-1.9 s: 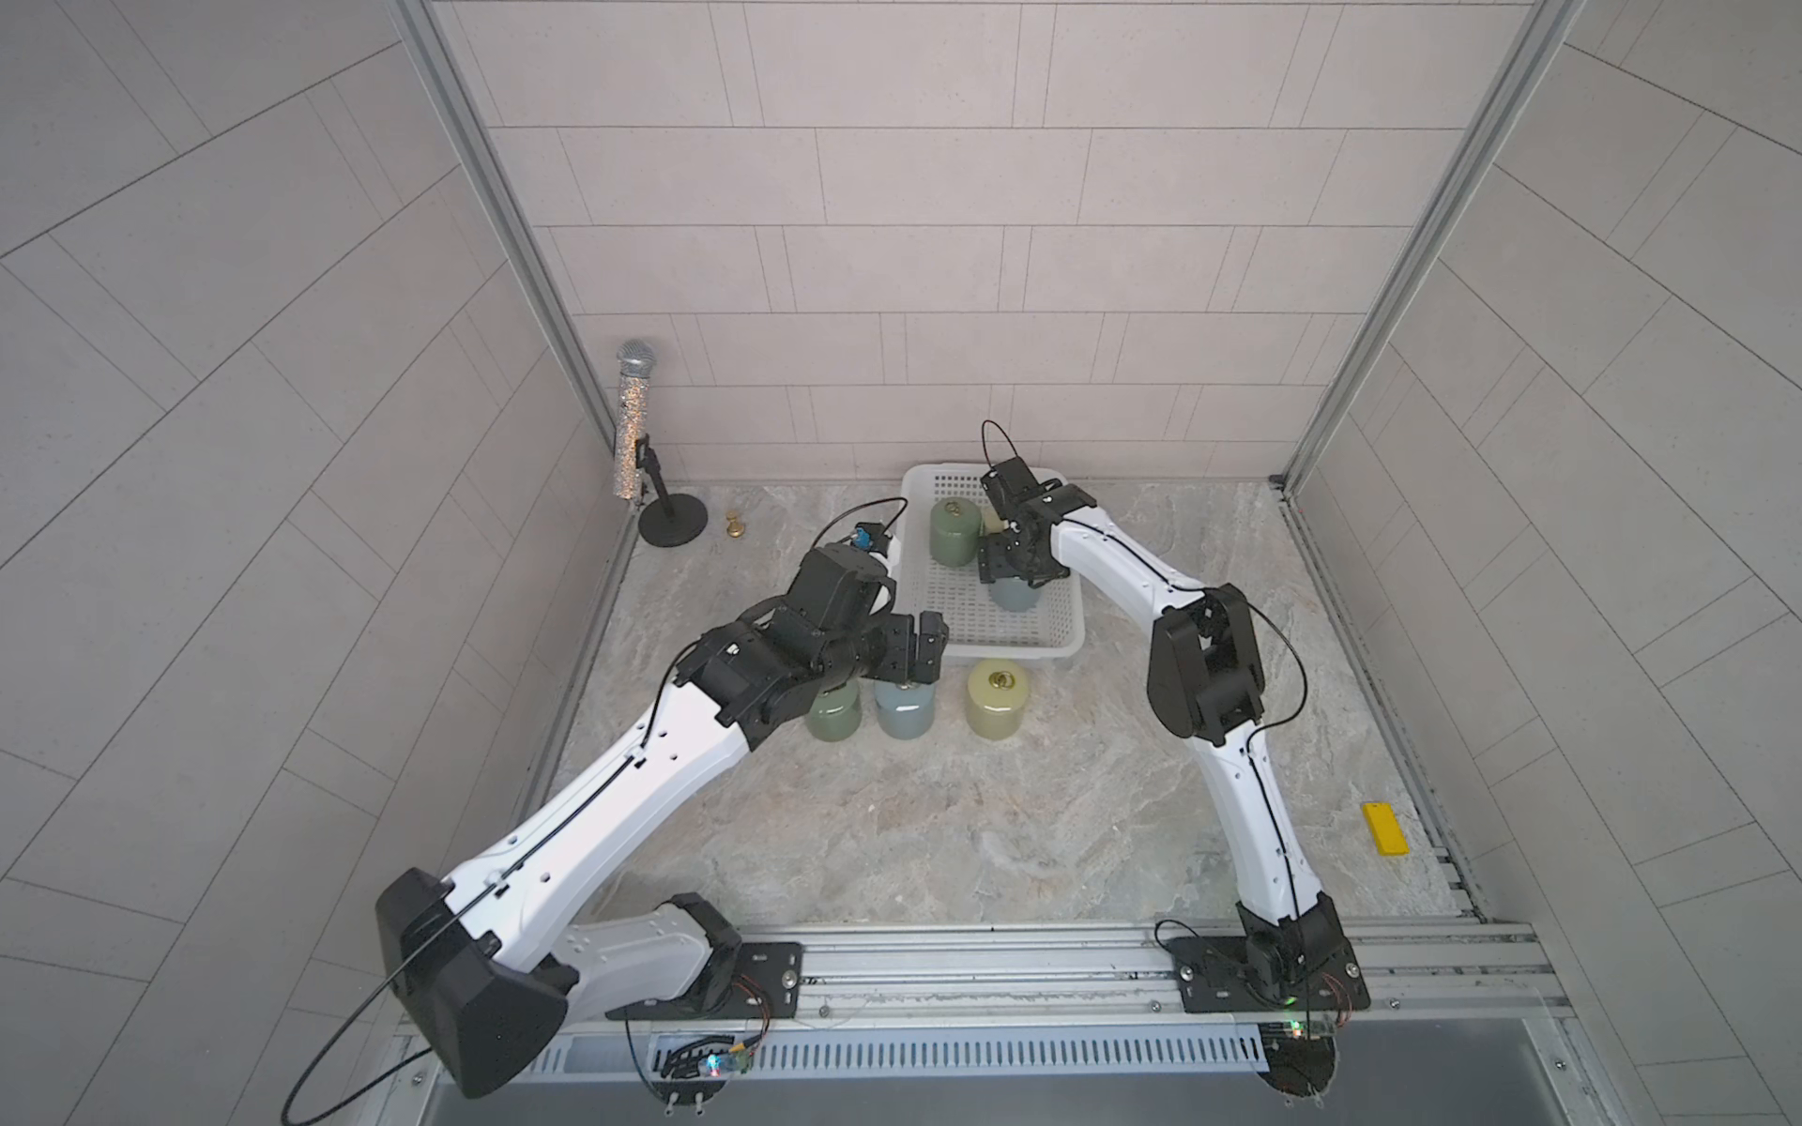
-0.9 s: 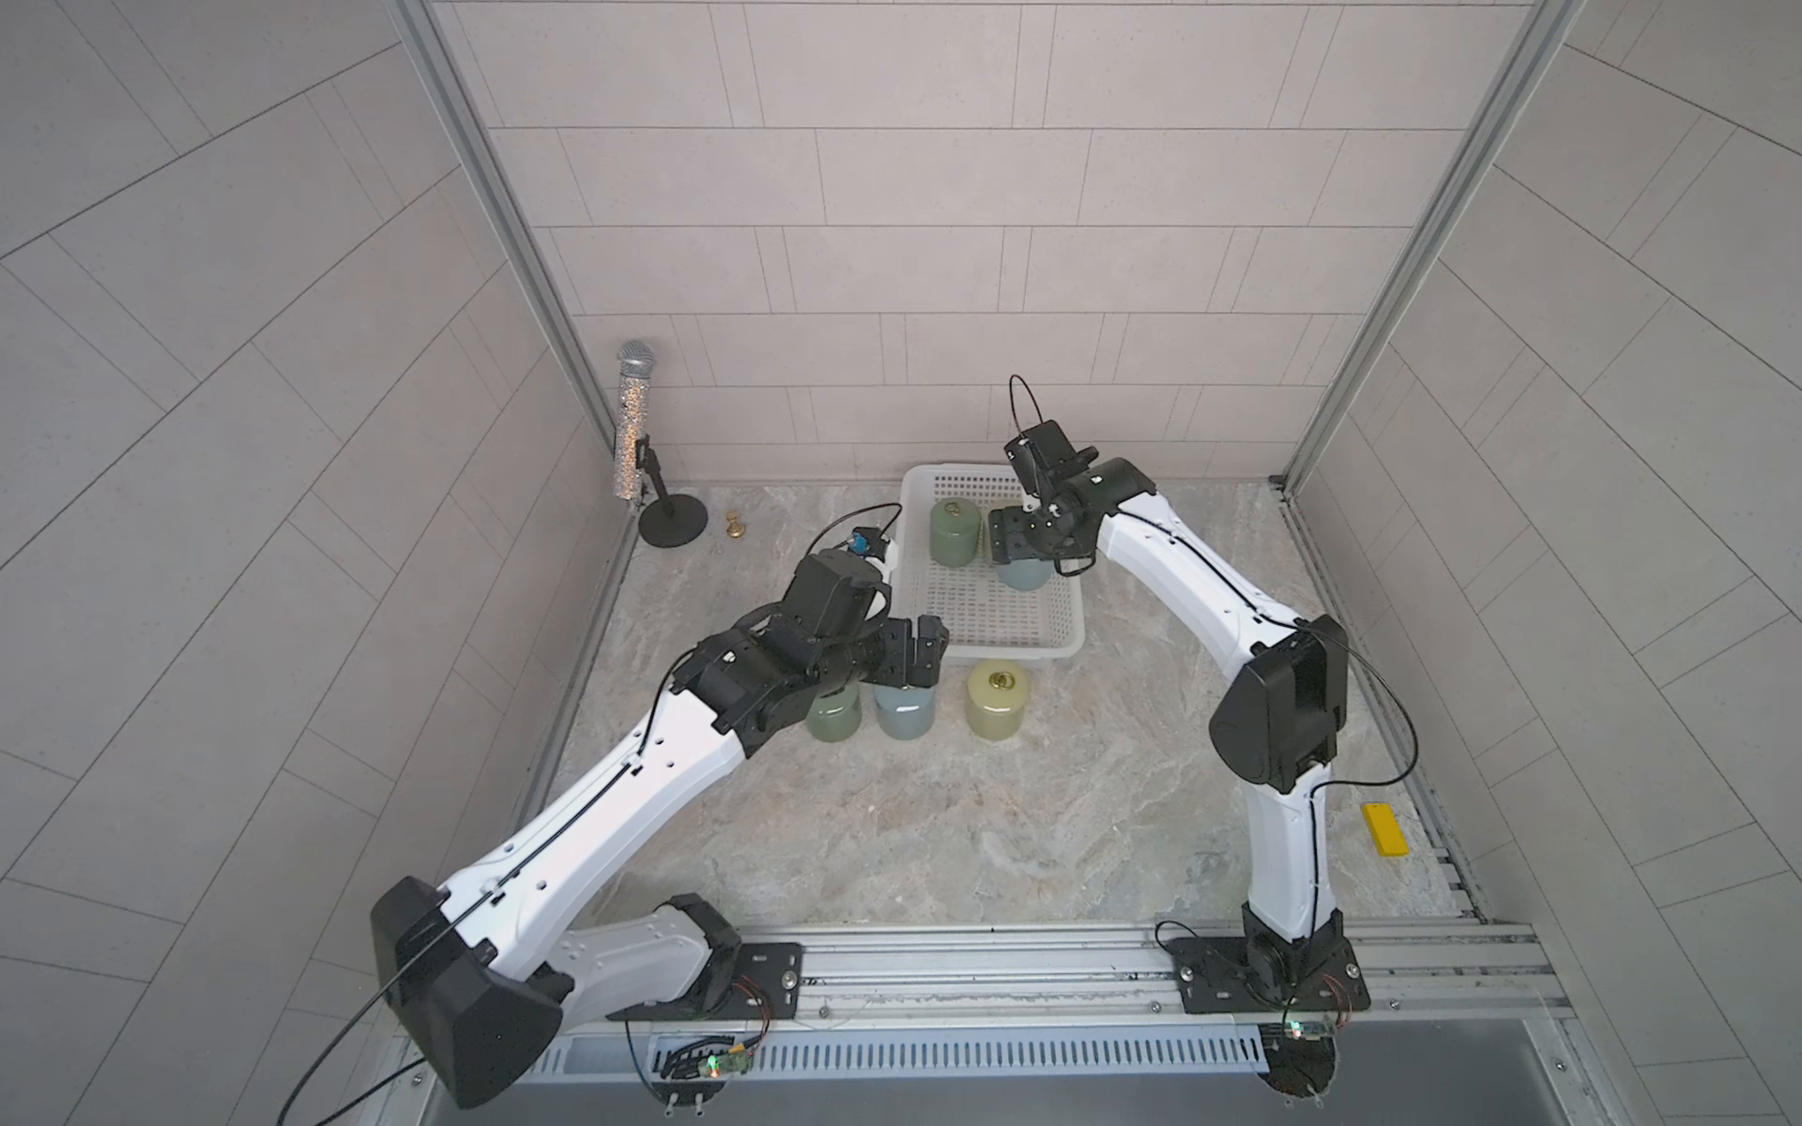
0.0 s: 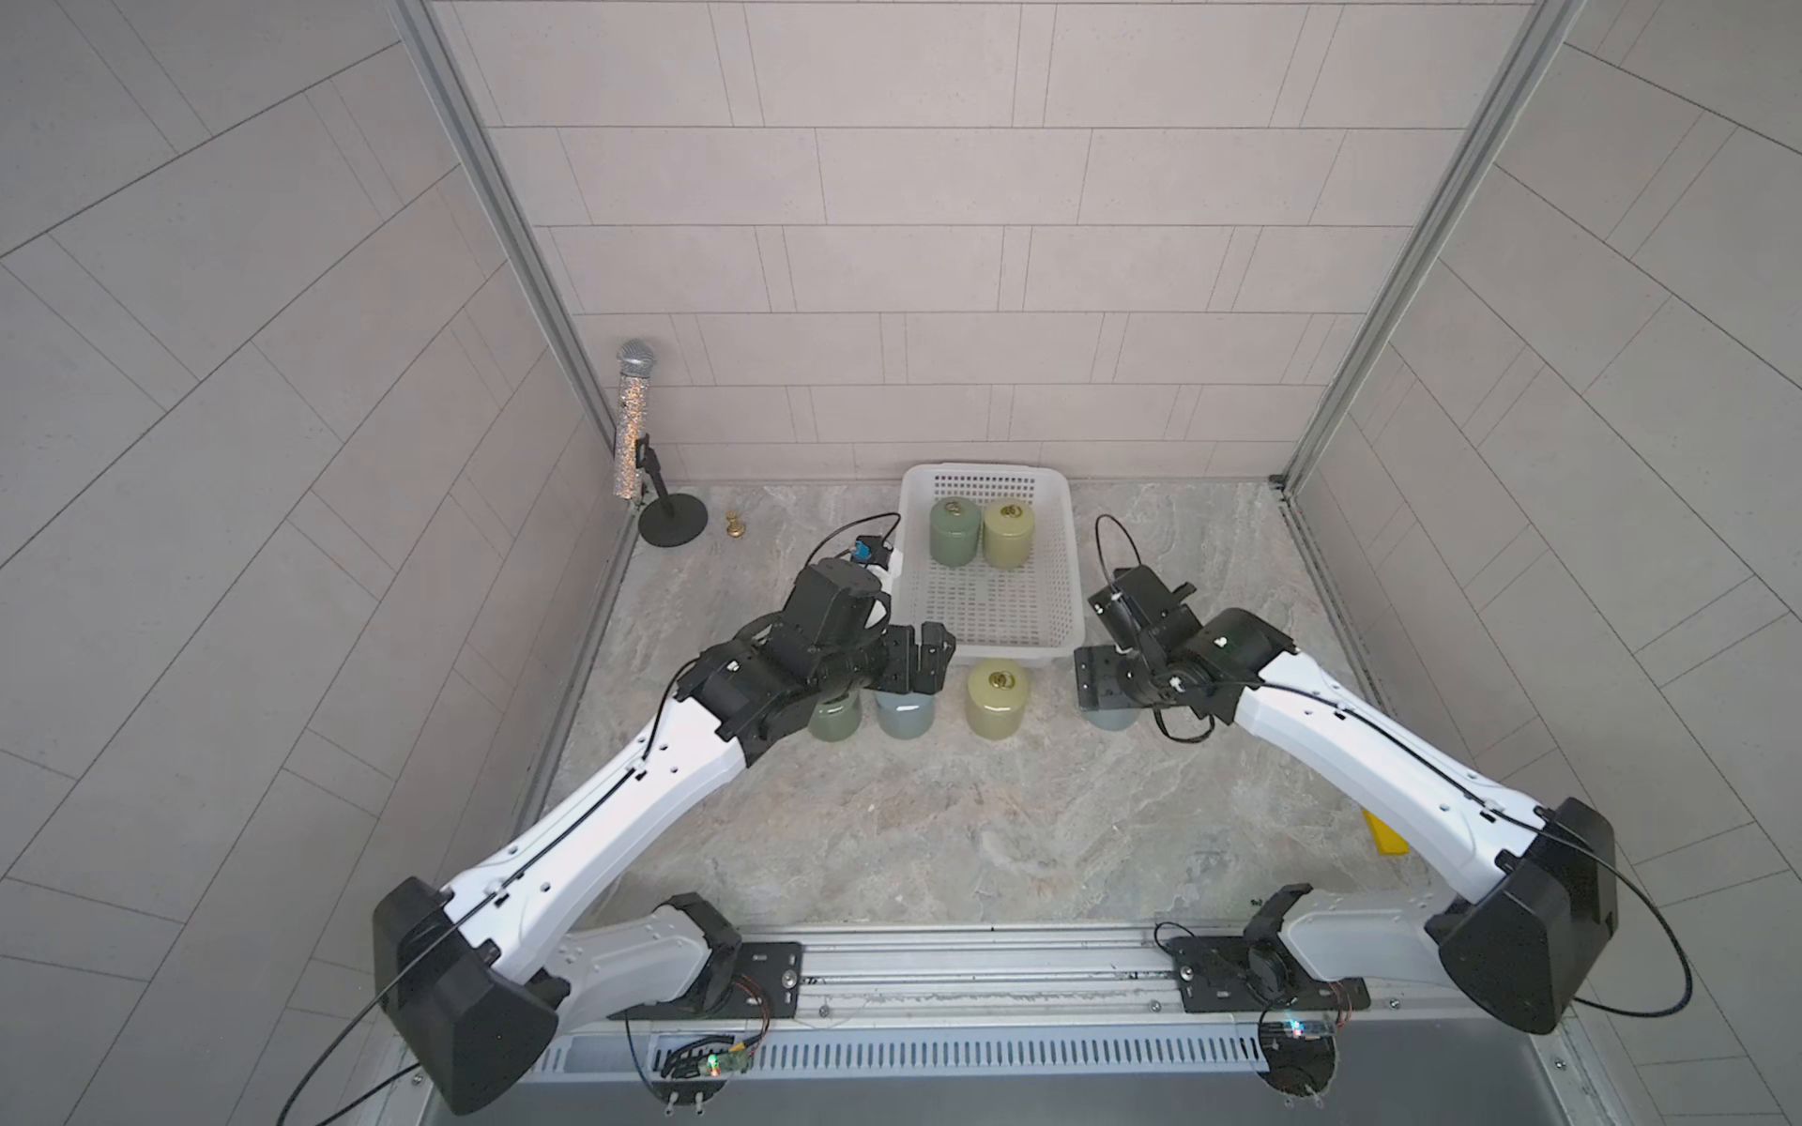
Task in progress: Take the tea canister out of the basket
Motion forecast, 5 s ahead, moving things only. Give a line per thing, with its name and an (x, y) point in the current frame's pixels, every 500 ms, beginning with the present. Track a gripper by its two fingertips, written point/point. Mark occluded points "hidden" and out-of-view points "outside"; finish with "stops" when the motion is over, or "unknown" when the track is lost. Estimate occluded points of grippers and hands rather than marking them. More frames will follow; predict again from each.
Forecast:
blue tea canister: (1109, 692) (1091, 709) (1078, 711) stops
left gripper: (940, 687)/(949, 633) (924, 695)/(935, 639) (916, 702)/(927, 646) (920, 701)/(931, 647) (930, 692)/(936, 638) (948, 650)/(955, 602) (965, 601)/(975, 560) (974, 577)/(986, 538) (980, 568)/(993, 530) stops
right gripper: (1076, 650)/(1078, 707) (1053, 672)/(1058, 725) (1038, 679)/(1044, 730) (1029, 674)/(1035, 722) (1041, 653)/(1047, 705) (1058, 629)/(1064, 682) (1073, 608)/(1079, 659) (1073, 600)/(1084, 650) (1062, 587)/(1071, 636) (1053, 580)/(1061, 628) (1050, 580)/(1059, 628)

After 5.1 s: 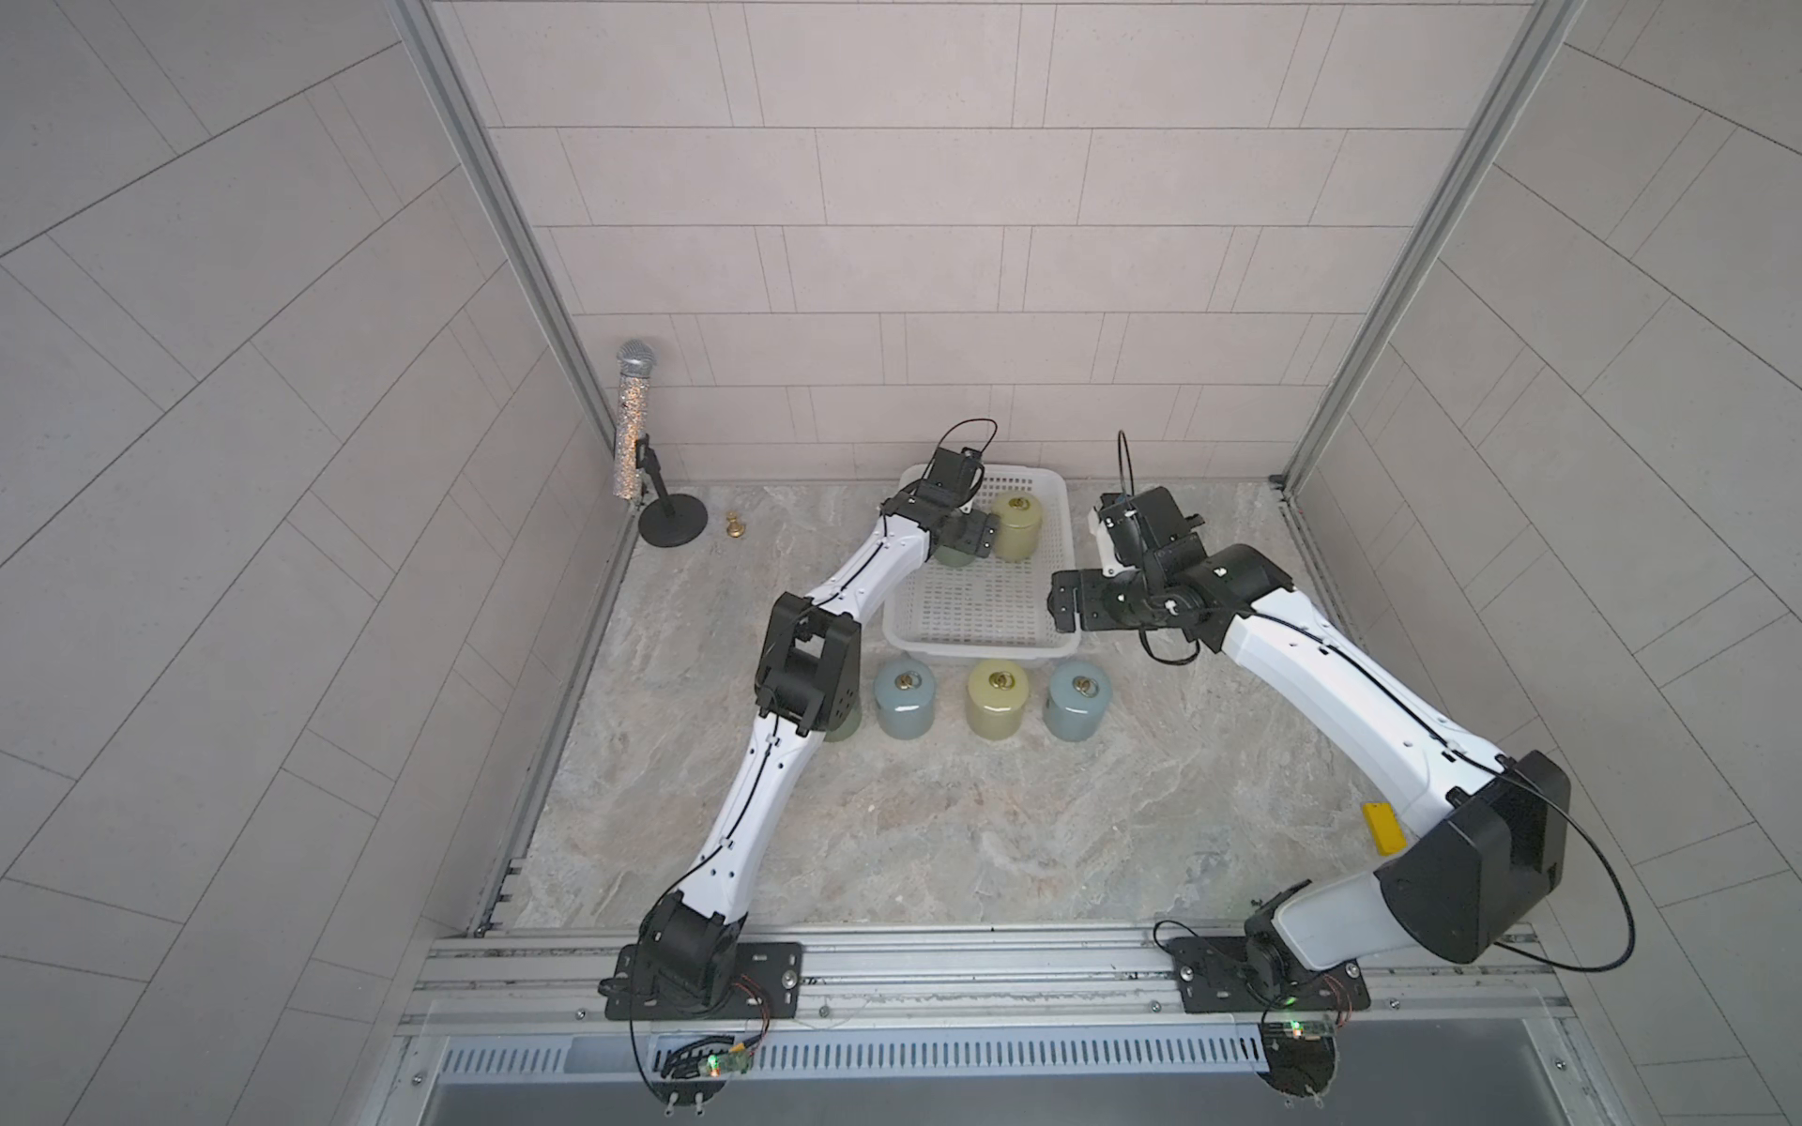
green tea canister: (957, 535) (952, 535) (946, 530) (943, 519) (910, 549) (842, 584) (764, 640) (740, 664) (748, 685) stops
left gripper: (986, 555)/(1000, 518) (980, 552)/(992, 515) (975, 546)/(986, 507) (974, 536)/(988, 491) (941, 566)/(955, 518) (873, 608)/(882, 553) (800, 657)/(798, 600) (780, 667)/(766, 616) (787, 686)/(775, 640) stops
right gripper: (1050, 580)/(1059, 628) (1048, 580)/(1056, 628) (1045, 580)/(1053, 628) (1042, 590)/(1056, 638) (991, 622)/(1020, 667) (942, 664)/(982, 707) (907, 688)/(953, 730) stops

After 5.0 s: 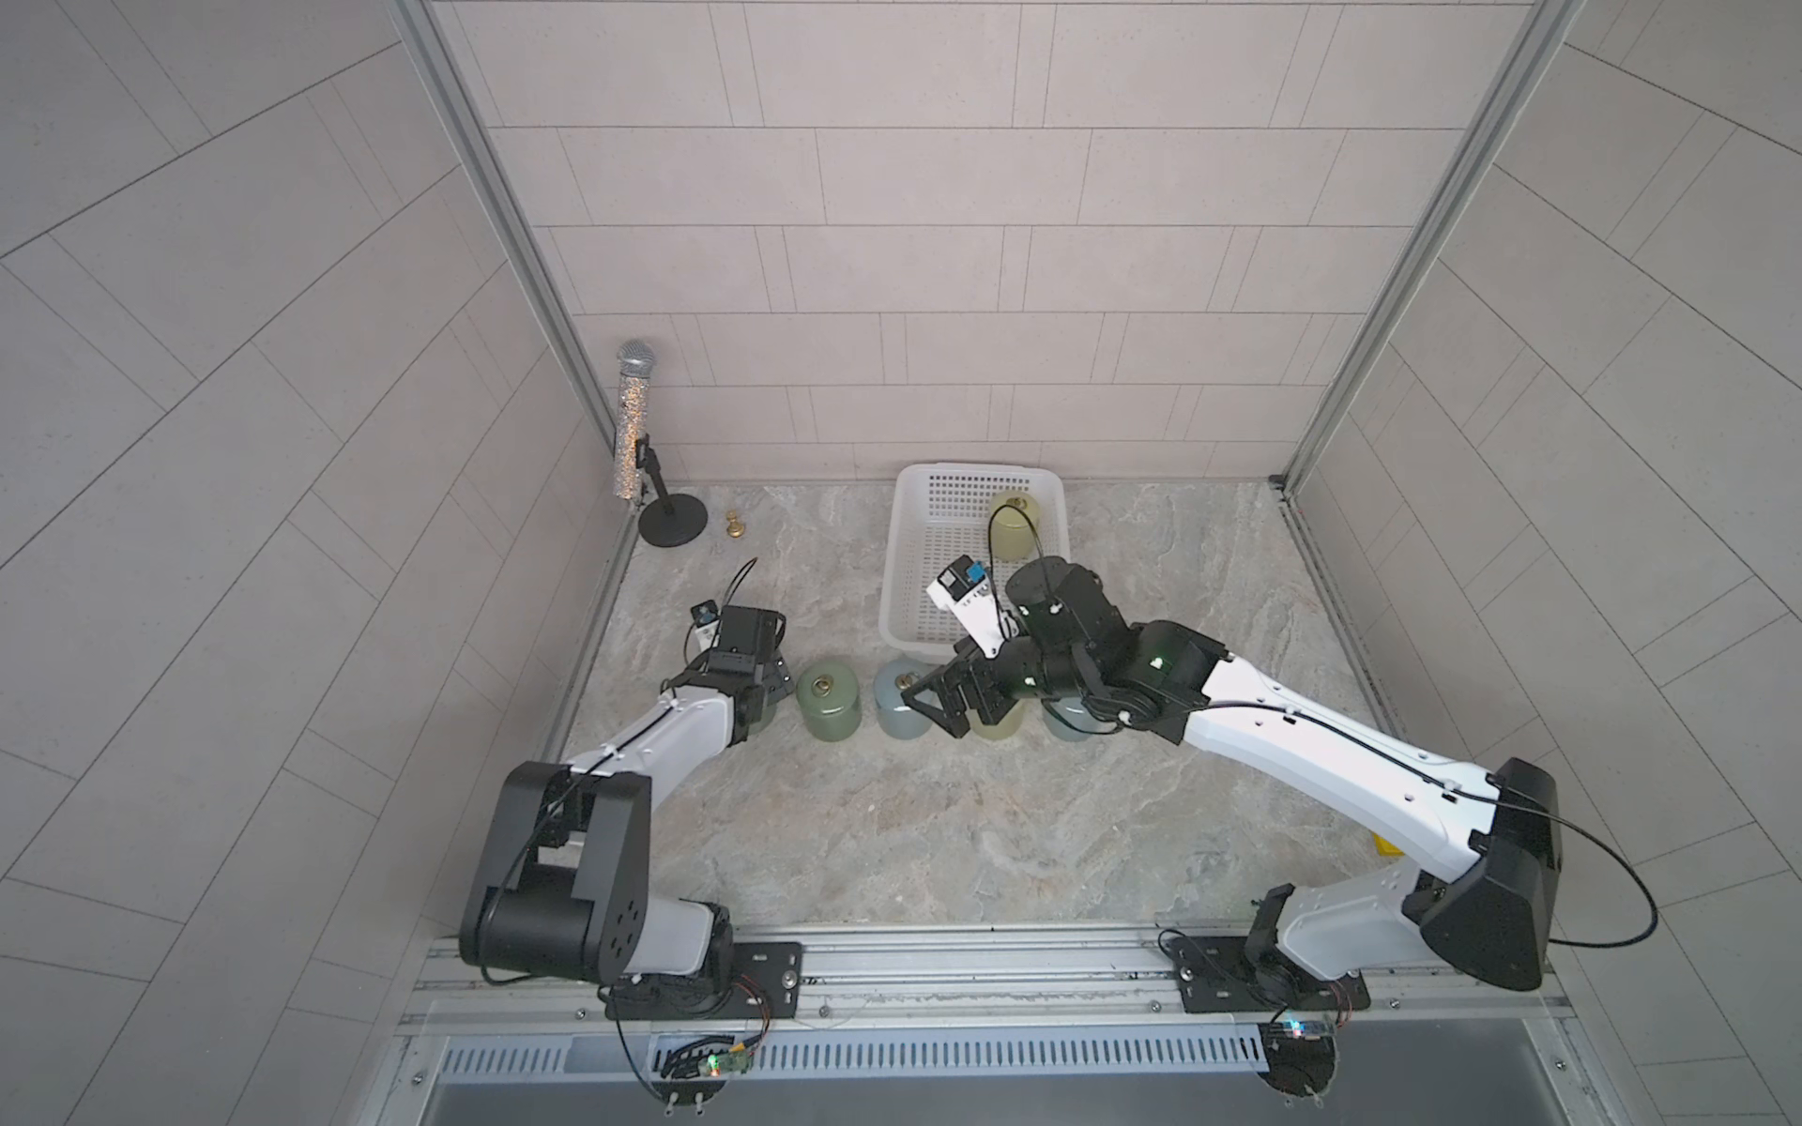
left gripper: (791, 692)/(777, 650) (794, 692)/(780, 650) (796, 676)/(780, 634) (799, 644)/(780, 595) (835, 630)/(829, 579) (881, 647)/(898, 597) (890, 642)/(912, 597) (890, 642)/(912, 597) (884, 639)/(901, 594) stops
right gripper: (904, 692)/(952, 735) (904, 692)/(952, 735) (904, 690)/(952, 732) (944, 638)/(976, 685) (986, 579)/(1002, 627) (983, 540)/(988, 588) (971, 518)/(974, 560) (969, 501)/(969, 543) stops

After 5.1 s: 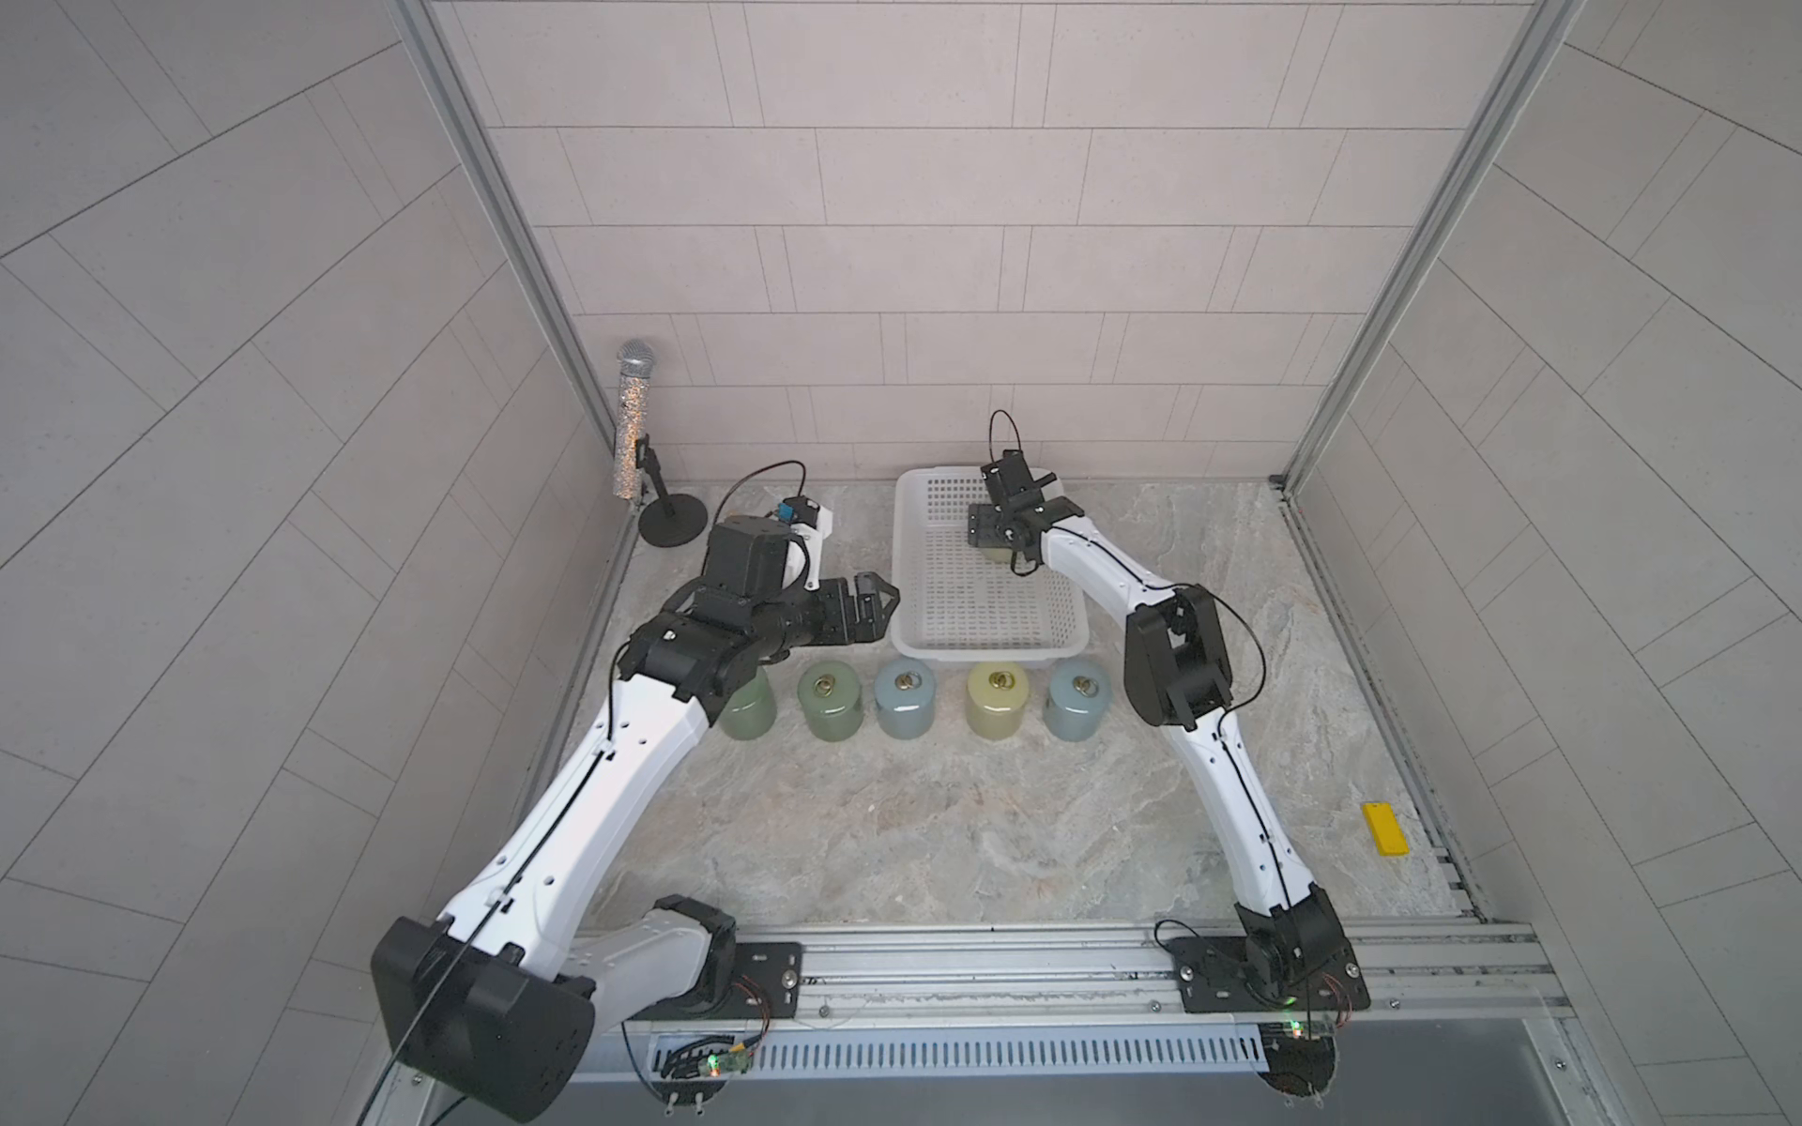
yellow tea canister: (1002, 535) (989, 543) (1005, 534) (1068, 565) (1154, 619) (1156, 644) (1158, 670) (1160, 690) stops
left gripper: (881, 636)/(898, 591) (883, 640)/(900, 594) (882, 656)/(903, 608) (907, 669)/(930, 621) (949, 676)/(974, 631) (953, 685)/(977, 639) (957, 694)/(980, 647) (960, 701)/(983, 653) (960, 701)/(983, 653) (895, 659)/(901, 607) (831, 616)/(819, 560)
right gripper: (969, 507)/(969, 546) (955, 514)/(958, 555) (969, 503)/(971, 549) (1031, 531)/(1033, 582) (1121, 583)/(1115, 636) (1124, 608)/(1117, 658) (1127, 633)/(1119, 680) (1129, 654)/(1121, 699) (1129, 656)/(1121, 701) (1156, 629)/(1147, 676) (1182, 602)/(1174, 650)

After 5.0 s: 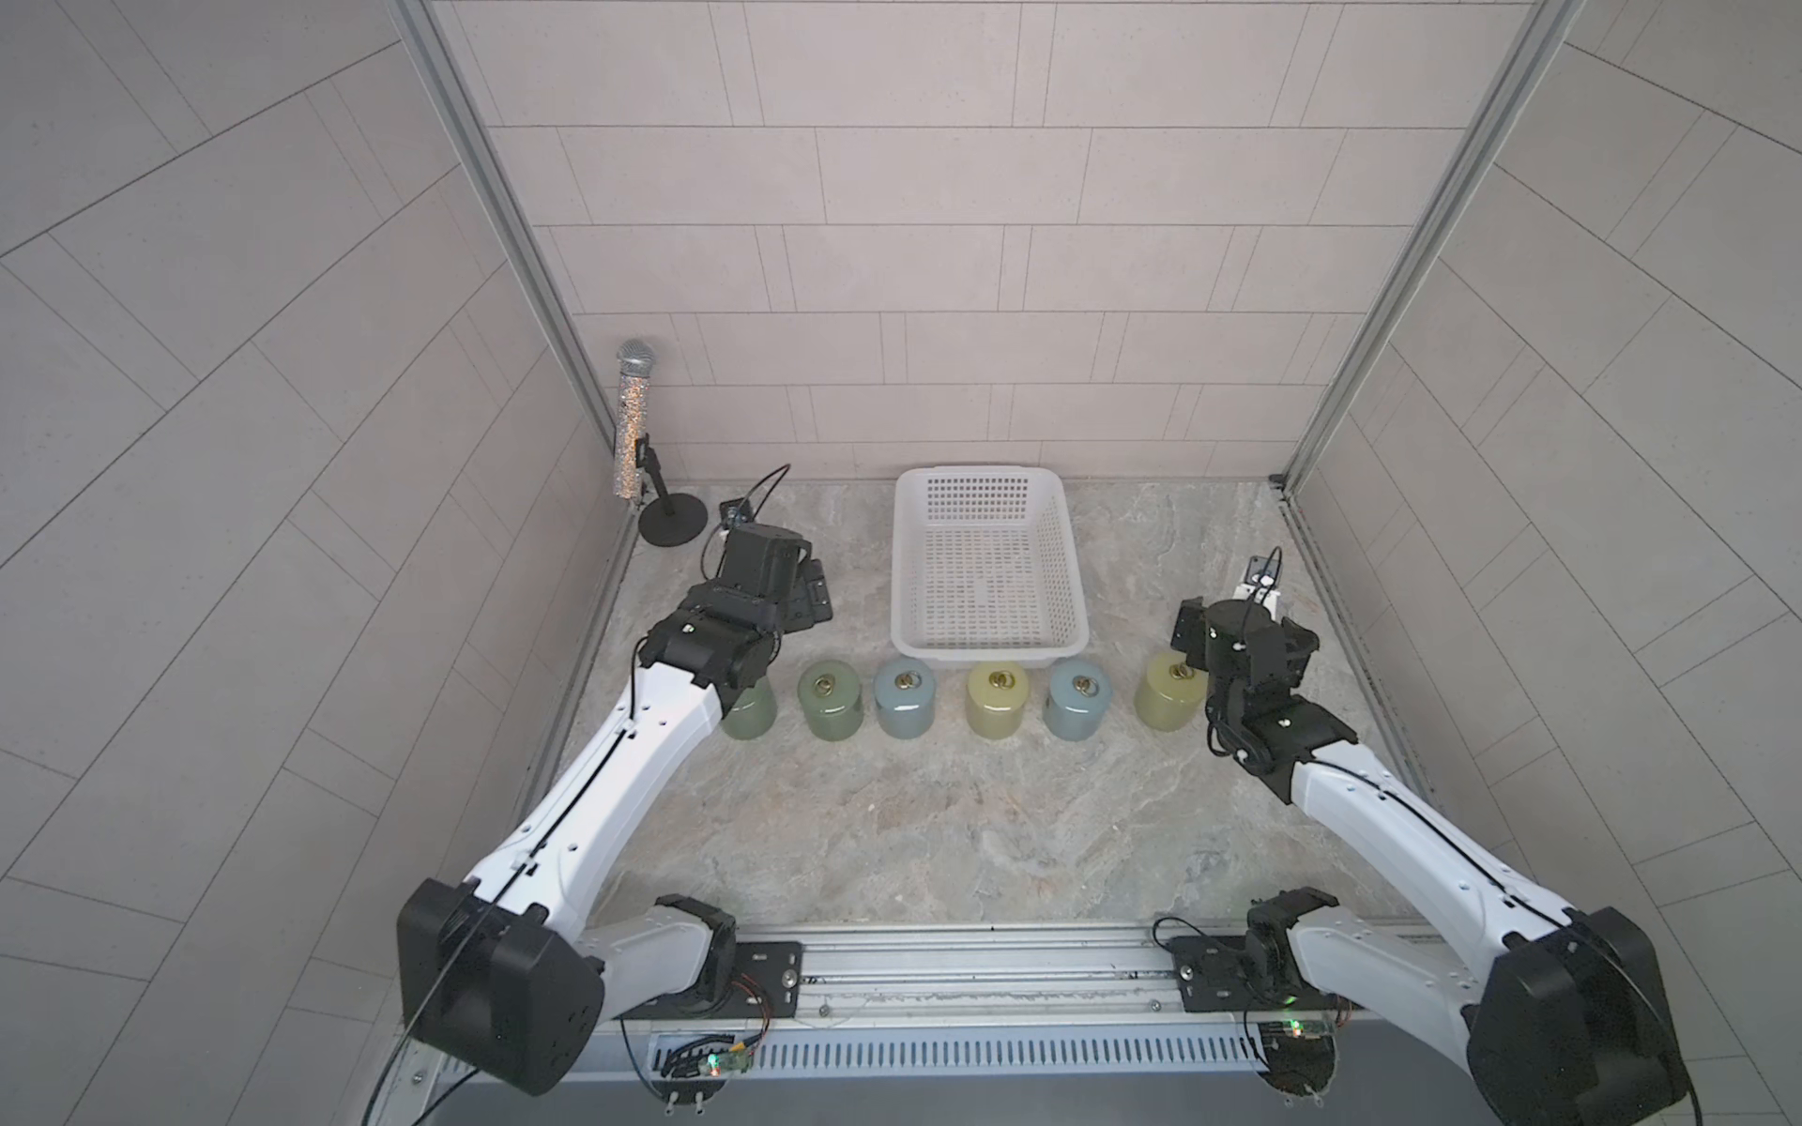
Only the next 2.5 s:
left gripper: (831, 616)/(819, 560) (793, 627)/(724, 616) (763, 632)/(650, 657) (765, 616)/(659, 641) stops
right gripper: (1182, 602)/(1174, 650) (1182, 610)/(1238, 647) (1180, 616)/(1287, 643) stops

